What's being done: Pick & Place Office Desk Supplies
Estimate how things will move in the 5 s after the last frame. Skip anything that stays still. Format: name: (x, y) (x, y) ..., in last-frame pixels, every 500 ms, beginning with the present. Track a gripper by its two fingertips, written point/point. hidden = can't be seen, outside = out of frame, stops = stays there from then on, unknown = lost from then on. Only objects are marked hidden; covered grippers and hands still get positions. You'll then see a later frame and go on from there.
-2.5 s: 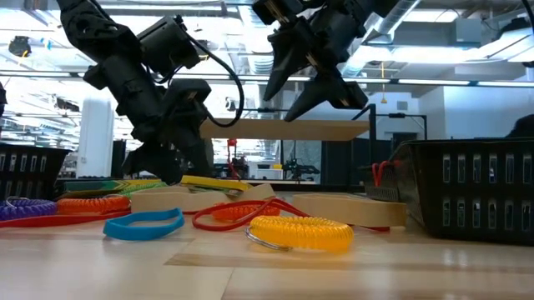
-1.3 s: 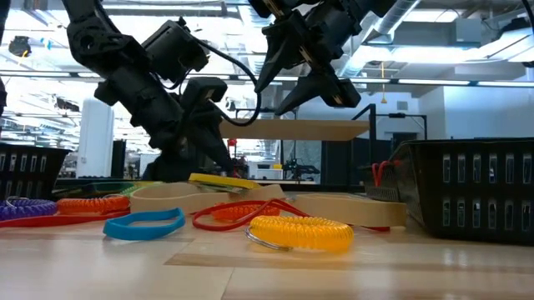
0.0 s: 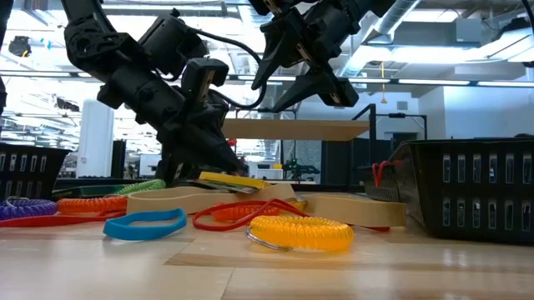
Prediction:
yellow crayon box: (239, 187) (243, 192) (244, 192) (245, 192) (245, 192) (244, 193) (239, 191) (245, 180) (276, 127) (307, 75) (420, 39)
robot's left gripper: (238, 172)/(239, 171) (225, 188)/(231, 177) (223, 191)/(236, 170) (228, 187)/(241, 165) (227, 189)/(239, 167) (228, 187)/(240, 165) (228, 187)/(240, 164) (232, 177)/(243, 155) (238, 112)/(245, 90) (230, 101)/(236, 80) (230, 101)/(237, 80)
robot's right gripper: (255, 92)/(273, 113) (273, 102)/(294, 122) (282, 134)/(304, 151) (277, 175)/(299, 190) (259, 185)/(282, 203) (246, 174)/(266, 192) (251, 179)/(257, 185) (248, 176)/(253, 180) (250, 150)/(255, 155) (303, 75)/(307, 80) (431, 33)/(438, 38)

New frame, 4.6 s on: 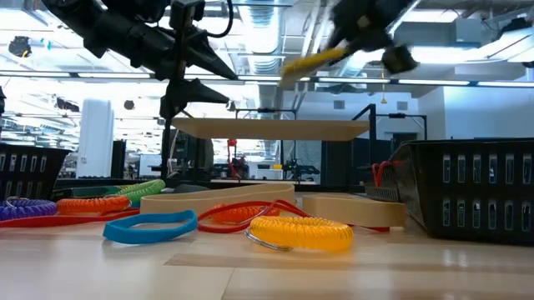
yellow crayon box: (313, 64) (446, 33) (482, 81) (497, 163) (497, 204) stops
robot's left gripper: (229, 101)/(236, 80) (230, 101)/(237, 80) (230, 101)/(238, 81) (230, 101)/(237, 81) (230, 102)/(237, 81) (229, 91)/(235, 68) (218, 64)/(220, 41) (161, 119)/(163, 102) (86, 158)/(91, 137) (70, 182)/(79, 161) (111, 179)/(120, 162)
robot's right gripper: (325, 60)/(329, 65) (450, 36)/(458, 40) (489, 69)/(500, 73) (506, 88)/(524, 94) (488, 91)/(522, 102) (368, 29)/(385, 47) (306, 29)/(315, 45) (283, 35)/(289, 48) (238, 76)/(247, 91) (226, 110)/(237, 124) (244, 145)/(256, 155)

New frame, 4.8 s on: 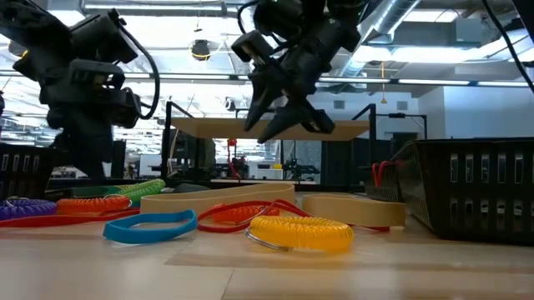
green and yellow Crayola box: (103, 192) (103, 192) (103, 192) (102, 192) (89, 188) (82, 187) stops
black plastic basket: (25, 172) (25, 172) (25, 172) (25, 172) (12, 171) (8, 170) stops
robot's left gripper: (103, 181)/(112, 164) (117, 181)/(127, 167) (119, 192)/(132, 176) (129, 200)/(144, 181) (114, 199)/(126, 172) (107, 196)/(113, 177) (109, 186)/(109, 186) (119, 193)/(121, 182) (129, 193)/(120, 182) (133, 187)/(124, 175) (132, 198)/(122, 187)
robot's right gripper: (246, 133)/(258, 144) (243, 162)/(256, 173) (237, 160)/(250, 172) (236, 159)/(249, 171) stops

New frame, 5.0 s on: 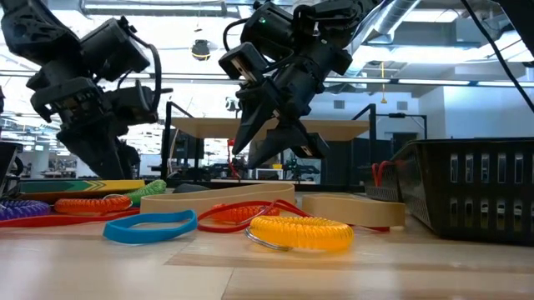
robot's left gripper: (132, 198)/(122, 187) (139, 204)/(130, 190) (132, 201)/(127, 192) (143, 202)/(138, 193) (147, 199)/(138, 184) (144, 196)/(136, 182) (146, 193)/(138, 180) (147, 188)/(143, 180) (146, 184)/(145, 183) (148, 186)/(143, 180) (149, 181)/(137, 164)

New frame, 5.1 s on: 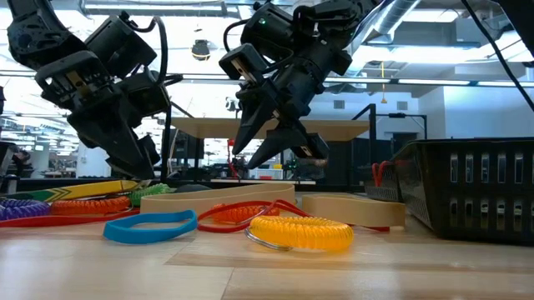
robot's left gripper: (152, 182)/(140, 165) (152, 182)/(139, 166) (159, 184)/(149, 171) (158, 183)/(146, 170) (152, 201)/(139, 188) (146, 194)/(136, 184) (141, 189)/(141, 189) (154, 180)/(152, 177) (141, 181)/(127, 164) (153, 177)/(132, 157) (151, 187)/(126, 170)

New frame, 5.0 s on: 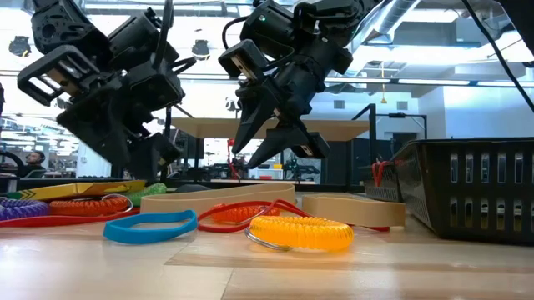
green and yellow Crayola box: (72, 191) (69, 190) (65, 190) (60, 189) (88, 181) (132, 174) (166, 183) (179, 187) stops
orange coil keychain: (88, 207) (88, 207) (88, 207) (88, 207) (96, 207) (113, 207) stops
robot's left gripper: (151, 187)/(126, 170) (146, 189)/(123, 174) (140, 186)/(129, 179) (136, 181)/(136, 181) (174, 161)/(174, 161) (202, 112)/(202, 112) (208, 64)/(208, 64) (211, 68)/(211, 68) (209, 92)/(208, 82) (192, 129)/(192, 113) (175, 149)/(177, 136)
robot's right gripper: (235, 155)/(249, 168) (235, 155)/(249, 168) (235, 155)/(249, 168) (235, 155)/(249, 168) (236, 155)/(249, 168) (258, 170)/(271, 181) (257, 164)/(270, 174) (253, 136)/(264, 147) (251, 141)/(267, 154) (234, 158)/(256, 175) (224, 183)/(247, 201)

